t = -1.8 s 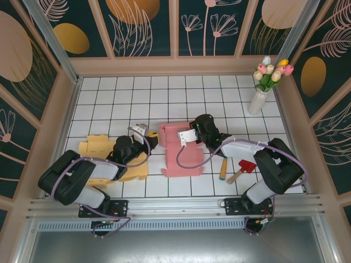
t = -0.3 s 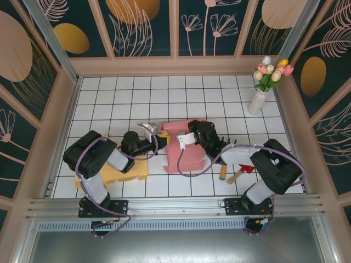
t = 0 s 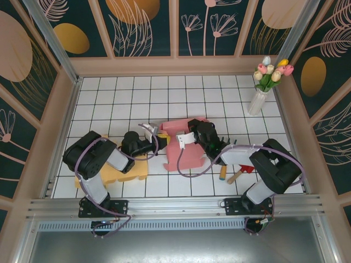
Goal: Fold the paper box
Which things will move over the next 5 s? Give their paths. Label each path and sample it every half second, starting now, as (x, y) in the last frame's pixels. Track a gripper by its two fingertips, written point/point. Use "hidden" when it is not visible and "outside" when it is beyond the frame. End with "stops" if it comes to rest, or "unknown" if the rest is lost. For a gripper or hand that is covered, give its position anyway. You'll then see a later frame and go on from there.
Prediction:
pink paper box: (184, 144) (183, 145) (183, 145) (183, 145) (182, 144) (178, 139) (177, 134) (176, 132) (175, 131) (175, 129) (177, 127)
robot's left gripper: (170, 137)/(170, 138) (161, 138)/(161, 138) (165, 136)/(165, 136) (167, 135)/(167, 136) (172, 134)/(172, 134) (166, 128)/(167, 128) (153, 124)/(154, 124) (153, 127)/(153, 127) (149, 125)/(151, 125) (155, 119)/(157, 120) (161, 117)/(163, 118)
robot's right gripper: (190, 121)/(190, 121) (190, 122)/(190, 122) (191, 123)/(191, 123) (190, 123)/(190, 123) (191, 123)/(191, 123) (189, 123)/(189, 123) (188, 123)/(188, 123) (187, 121)/(186, 120) (186, 117)/(186, 116) (187, 113)/(187, 113) (188, 112)/(188, 112)

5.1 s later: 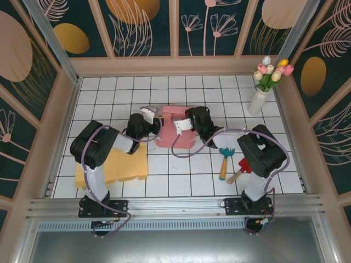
robot's left gripper: (162, 117)/(164, 118) (163, 117)/(166, 119) (158, 120)/(163, 122) (162, 115)/(168, 118) (165, 112)/(171, 115) (165, 113)/(172, 117) (165, 115)/(168, 116) (165, 113)/(167, 114) (165, 113)/(166, 113) (163, 114)/(170, 115) (162, 115)/(163, 115)

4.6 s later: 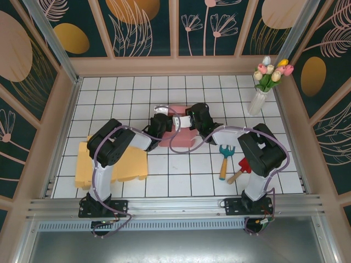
pink paper box: (179, 125) (181, 127) (182, 129) (181, 137) (178, 145) (173, 146) (173, 144) stops
robot's left gripper: (162, 115)/(169, 116) (162, 115)/(163, 115) (168, 116)/(168, 116) (174, 112)/(174, 112) (165, 131)/(165, 131) (159, 133)/(160, 133) (157, 131)/(158, 131) (159, 130)/(159, 130) (157, 129)/(157, 129) stops
robot's right gripper: (187, 112)/(187, 111) (186, 113)/(186, 111) (185, 120)/(185, 113) (203, 96)/(212, 90) (204, 120)/(212, 118) (193, 125)/(201, 125) (185, 125)/(193, 125) (178, 119)/(185, 120) (190, 124)/(198, 124) (185, 133)/(192, 133) (177, 134)/(184, 133)

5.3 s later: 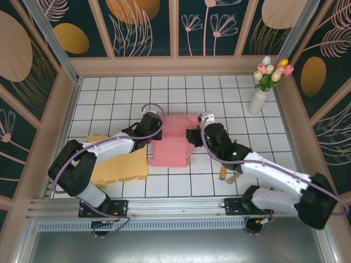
robot's left gripper: (155, 128)/(156, 128) (156, 129)/(157, 129) (158, 129)/(159, 129) (161, 129)/(161, 129) (162, 129)/(163, 129) (161, 129)/(161, 129) (159, 128)/(159, 128) stops
robot's right gripper: (188, 129)/(198, 127) (213, 126)/(223, 125) (204, 129)/(211, 126) (197, 132)/(204, 127) (189, 137)/(195, 131) (186, 130)/(194, 126) (191, 120)/(192, 119) (188, 120)/(190, 119) (185, 124)/(190, 123) (189, 123)/(192, 122) (182, 122)/(191, 119)

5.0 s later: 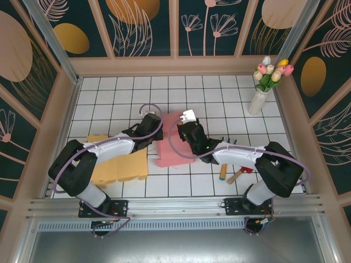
pink paper box: (175, 139) (177, 139) (174, 139) (170, 126) (160, 135) (160, 144) (171, 142) (173, 139) (177, 139) (184, 136) (185, 134)
robot's left gripper: (157, 130)/(157, 130) (157, 131)/(157, 130) (154, 127)/(154, 127) (159, 97)/(159, 98) (167, 117)/(167, 118) (181, 139)/(180, 139) (189, 141)/(188, 143) (195, 131)/(190, 139) (200, 128)/(194, 141) (203, 127)/(198, 141) (205, 124)/(201, 138)
robot's right gripper: (182, 122)/(191, 120) (187, 117)/(188, 117) (189, 117)/(199, 115) (220, 119)/(234, 119) (233, 120)/(246, 121) (235, 121)/(248, 123) (238, 121)/(250, 124) (236, 121)/(249, 124) (230, 122)/(243, 125) (219, 124)/(230, 126) (210, 129)/(220, 131)

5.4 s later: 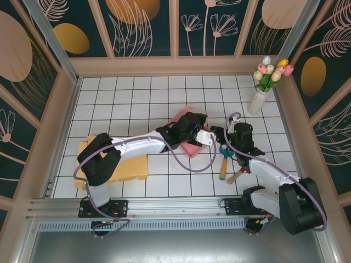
pink paper box: (190, 131) (194, 125) (194, 126) (194, 126) (194, 126) (193, 126) (193, 130) (187, 134) (182, 138) (178, 139) (174, 141)
robot's left gripper: (206, 119)/(203, 136) (184, 111)/(196, 131) (153, 125)/(172, 128) (169, 121)/(183, 124) (172, 124)/(180, 126) (173, 125)/(176, 126) (174, 122)/(174, 122) (166, 129)/(166, 129) (165, 128)/(165, 129) (168, 127)/(168, 127) (171, 124)/(171, 124)
robot's right gripper: (211, 128)/(221, 130) (216, 125)/(226, 127) (211, 128)/(222, 129) (210, 128)/(221, 129) (208, 130)/(219, 129) (207, 129)/(218, 128) (210, 121)/(222, 119) (220, 110)/(232, 105) (206, 129)/(211, 121) (201, 135)/(203, 129) (194, 146)/(195, 141)

